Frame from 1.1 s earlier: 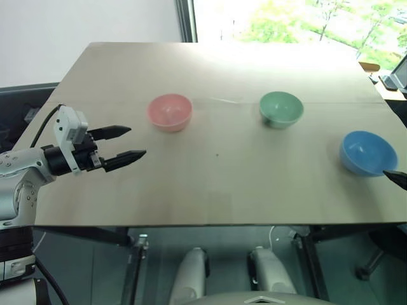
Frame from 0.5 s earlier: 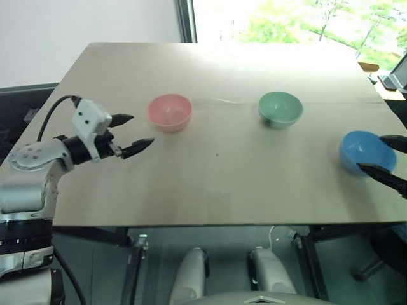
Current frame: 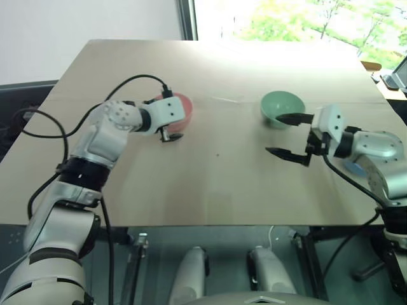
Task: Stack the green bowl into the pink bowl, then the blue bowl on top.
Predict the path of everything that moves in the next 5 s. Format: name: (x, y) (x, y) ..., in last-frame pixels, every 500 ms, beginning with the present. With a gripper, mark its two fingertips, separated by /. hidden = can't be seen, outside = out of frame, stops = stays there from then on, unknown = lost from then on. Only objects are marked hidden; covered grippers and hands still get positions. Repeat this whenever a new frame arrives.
pink bowl: (170, 112) (176, 112) (195, 121) (219, 136) (219, 137) (219, 137) (219, 137) (221, 138) (225, 139) (220, 139) (220, 139)
green bowl: (282, 109) (282, 109) (282, 109) (282, 109) (282, 109) (281, 106) (268, 87) (225, 119) (226, 135) (221, 135) (221, 135)
blue bowl: (368, 153) (372, 153) (373, 153) (373, 153) (371, 153) (372, 154) (371, 154) (374, 155) (379, 158) (372, 154) (372, 149)
left gripper: (170, 112)/(184, 135) (181, 122)/(188, 133) (201, 132)/(201, 145) (224, 140)/(220, 166) (186, 114)/(200, 139) (183, 122)/(197, 149) (182, 119)/(199, 145) (178, 119)/(196, 143) (190, 124)/(204, 150) (213, 133)/(217, 166) (213, 139)/(216, 172)
right gripper: (265, 149)/(275, 118) (261, 151)/(271, 120) (267, 152)/(280, 122) (275, 149)/(293, 121) (275, 132)/(293, 107) (267, 124)/(274, 114) (254, 112)/(258, 106) (223, 138)/(226, 126) (270, 145)/(282, 122) (351, 166)/(366, 151) (356, 162)/(364, 152)

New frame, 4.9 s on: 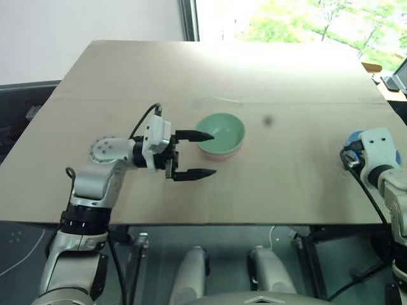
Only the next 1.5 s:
blue bowl: (372, 152) (345, 131) (233, 104) (224, 133)
left gripper: (214, 138)/(217, 171) (207, 144)/(212, 176) (193, 152)/(201, 182) (184, 148)/(197, 175)
right gripper: (356, 165)/(365, 153) (329, 147)/(333, 141) (220, 124)/(226, 115) (219, 128)/(228, 108)

